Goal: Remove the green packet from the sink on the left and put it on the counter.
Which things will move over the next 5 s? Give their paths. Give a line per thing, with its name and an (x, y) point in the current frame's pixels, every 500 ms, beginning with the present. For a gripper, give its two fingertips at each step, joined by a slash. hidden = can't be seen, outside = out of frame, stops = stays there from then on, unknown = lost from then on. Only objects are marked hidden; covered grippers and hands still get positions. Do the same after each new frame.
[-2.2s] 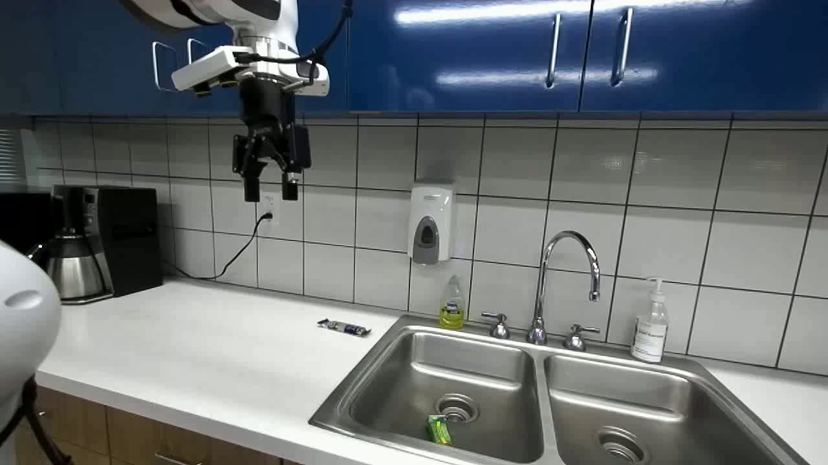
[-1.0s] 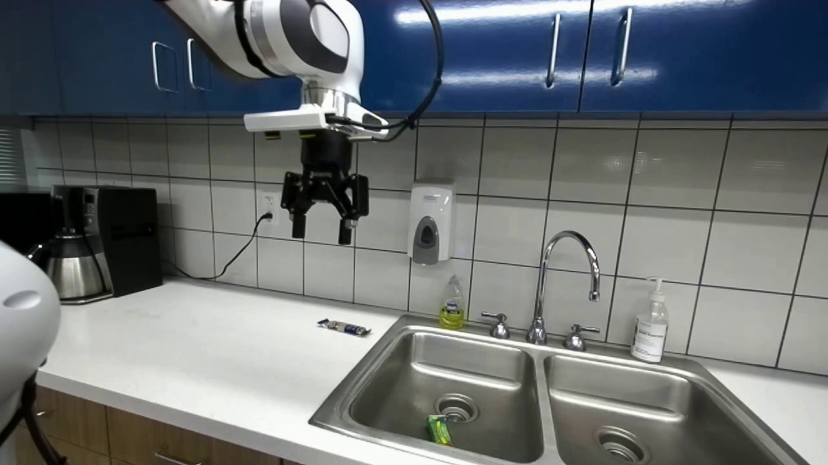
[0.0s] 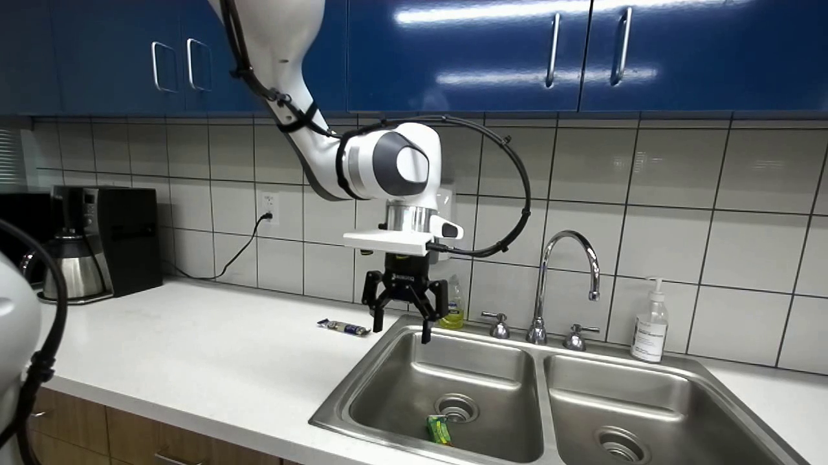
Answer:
gripper: (425, 342)/(379, 333) (448, 369)/(404, 361) (457, 385)/(415, 377) (453, 388)/(411, 381) (453, 404)/(409, 397) (472, 418)/(428, 410) (474, 418)/(433, 414) (464, 434)/(424, 432) (463, 439)/(423, 439) (461, 431)/(423, 432) (456, 437)/(417, 439)

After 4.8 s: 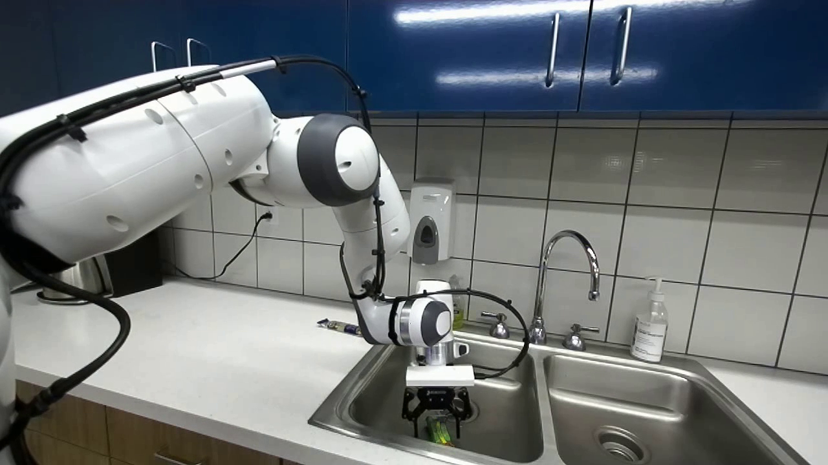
green snack packet: (440, 433) (440, 433) (440, 433) (440, 433) (440, 433) (440, 433) (440, 433) (441, 433) (442, 426) (443, 408) (436, 385)
gripper: (457, 436)/(419, 438) (453, 438)/(414, 440) (462, 434)/(423, 436) (462, 432)/(423, 435) (460, 432)/(421, 435) (458, 436)/(419, 439) (459, 436)/(420, 439) (453, 442)/(428, 444) (448, 445)/(431, 446) (451, 428)/(434, 429) (446, 387)/(429, 387)

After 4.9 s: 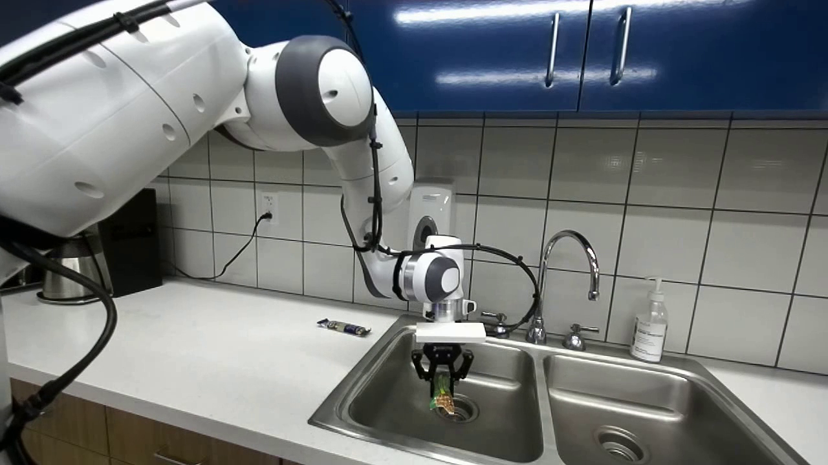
green snack packet: (442, 393) (416, 367) (380, 358) (344, 366) (308, 375) (285, 382) stops
gripper: (451, 396)/(434, 397) (427, 369)/(409, 370) (386, 358)/(368, 361) (333, 364)/(315, 369) (301, 373)/(281, 379) (295, 382)/(276, 388) (304, 374)/(266, 386) (311, 351)/(268, 363) (310, 344)/(265, 349) (310, 337)/(269, 334) (302, 332)/(267, 326)

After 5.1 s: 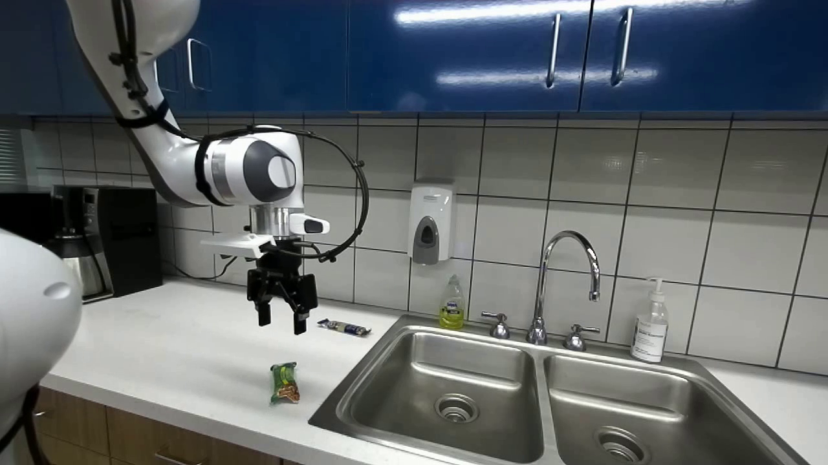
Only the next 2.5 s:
gripper: (301, 332)/(266, 325) (292, 332)/(256, 324) (285, 331)/(248, 324) stops

